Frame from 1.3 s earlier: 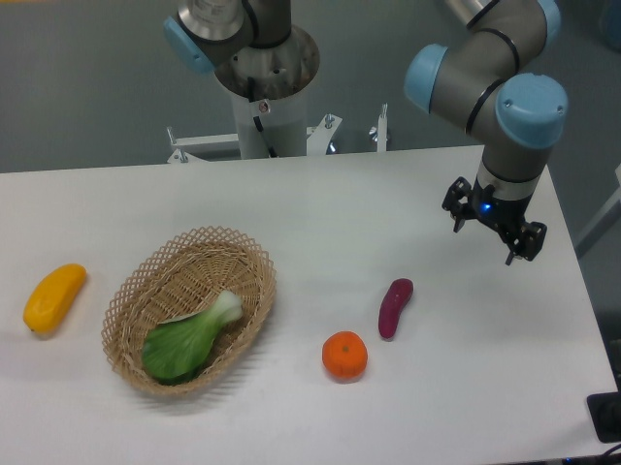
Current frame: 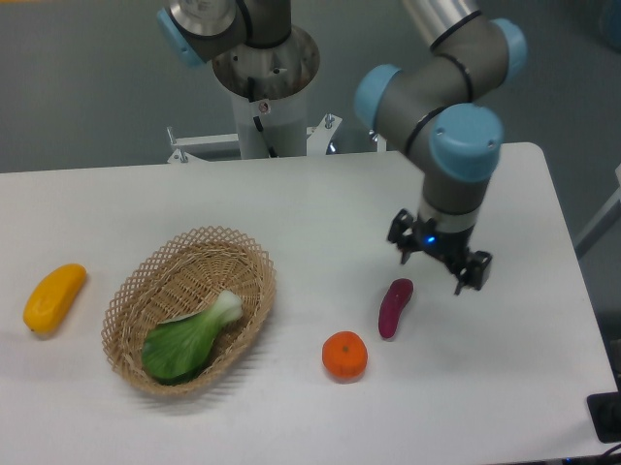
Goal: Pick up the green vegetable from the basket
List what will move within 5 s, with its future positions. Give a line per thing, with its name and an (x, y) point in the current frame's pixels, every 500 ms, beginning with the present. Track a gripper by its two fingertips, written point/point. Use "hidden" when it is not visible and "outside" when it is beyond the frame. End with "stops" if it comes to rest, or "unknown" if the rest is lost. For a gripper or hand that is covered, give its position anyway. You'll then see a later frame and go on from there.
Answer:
green bok choy: (188, 341) (188, 341) (188, 341) (188, 341) (188, 341) (190, 342) (188, 341) (199, 336) (267, 324) (360, 311) (439, 293)
gripper: (458, 288)/(408, 260) (379, 320)/(329, 292) (285, 330)/(241, 299) (243, 324)/(202, 293) (235, 331)/(195, 300) (233, 338)/(195, 307) (217, 327)/(210, 321) (218, 319)/(210, 312) (289, 314)/(280, 309) (381, 299)/(371, 294) (471, 270)/(460, 266)

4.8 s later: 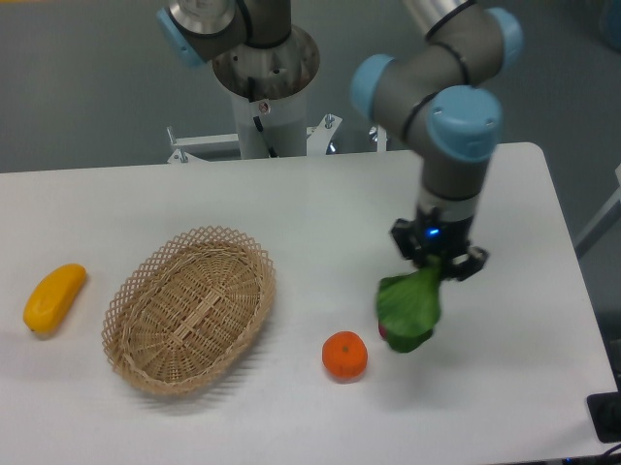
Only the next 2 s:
green bok choy: (412, 303) (472, 280) (490, 268) (498, 263) (499, 264)
gripper: (436, 282)/(425, 278) (494, 260)/(484, 256) (514, 249)/(504, 244) (520, 244)/(510, 239) (521, 246)/(510, 240)

